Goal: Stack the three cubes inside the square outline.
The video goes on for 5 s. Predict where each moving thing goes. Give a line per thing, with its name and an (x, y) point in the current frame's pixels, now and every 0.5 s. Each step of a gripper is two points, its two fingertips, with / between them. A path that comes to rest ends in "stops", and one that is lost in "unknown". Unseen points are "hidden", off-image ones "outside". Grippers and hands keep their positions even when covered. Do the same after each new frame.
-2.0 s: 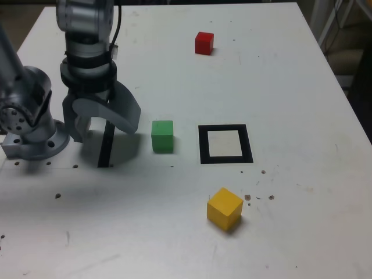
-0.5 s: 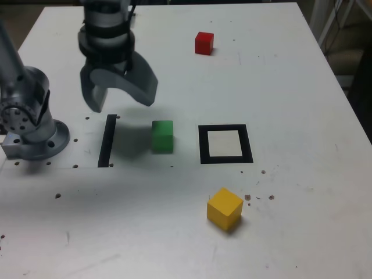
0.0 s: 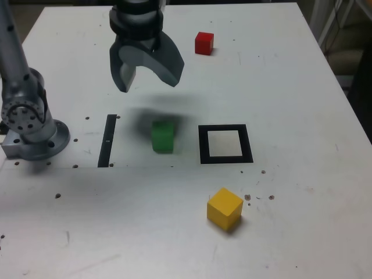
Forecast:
gripper: (178, 97)/(131, 86) (195, 73)/(151, 61) (206, 50)/(166, 39) (219, 42)/(181, 30) (230, 45)/(194, 32) (228, 51)/(194, 38) (218, 54)/(196, 45) (210, 51)/(198, 46) (211, 51)/(198, 46) (219, 50)/(205, 44) (217, 56)/(201, 50)

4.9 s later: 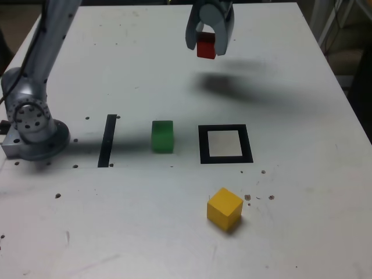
red cube: (206, 45) (209, 68) (212, 91) (219, 113) (223, 127) (224, 132) (225, 135) (225, 135) (225, 135) hidden hidden
gripper: (216, 55)/(201, 48) (219, 77)/(201, 71) (221, 97)/(202, 92) (226, 123)/(206, 119) (232, 136)/(213, 132) (249, 144)/(211, 136) (251, 141)/(204, 131) (249, 123)/(197, 114) (254, 157)/(198, 139) (252, 191)/(196, 166) (256, 213)/(202, 180)

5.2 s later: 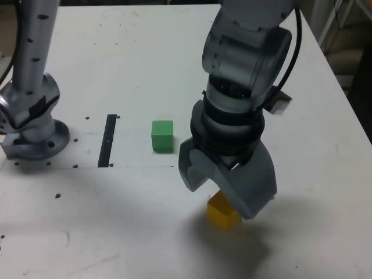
yellow cube: (225, 209) (225, 209) (225, 209) (225, 209) (224, 205) (216, 174) (214, 131) (213, 112) (220, 116) (227, 119) (229, 120)
gripper: (253, 225)/(204, 184) (249, 234)/(203, 191) (241, 245)/(205, 209) (234, 224)/(217, 210) (232, 225)/(216, 211) (224, 183)/(206, 172) (224, 140)/(205, 134) (221, 121)/(202, 118) (227, 127)/(209, 124) (256, 132)/(215, 126) (265, 130)/(213, 123)

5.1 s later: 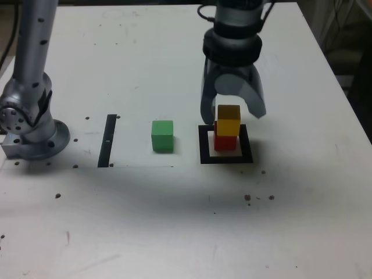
green cube: (163, 136) (163, 136) (163, 136) (163, 136) (163, 136) (162, 136) (156, 135) (159, 98) (180, 73) (209, 77) (226, 91)
gripper: (266, 125)/(214, 118) (233, 97)/(180, 93) (200, 107)/(148, 101) (187, 130)/(138, 123) (185, 144)/(140, 136) (163, 148)/(146, 144) (162, 147)/(148, 144) (165, 113)/(150, 109) (187, 86)/(171, 83) (218, 92)/(201, 89) (232, 105)/(216, 102)

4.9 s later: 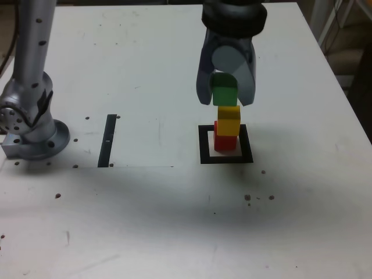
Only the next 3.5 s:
green cube: (225, 89) (230, 99) stops
gripper: (231, 103)/(215, 100) (236, 113)/(220, 109) (257, 117)/(217, 109) (268, 119)/(215, 109) (256, 93)/(200, 87) (218, 96)/(163, 90) (171, 118)/(119, 109) (141, 133)/(90, 120)

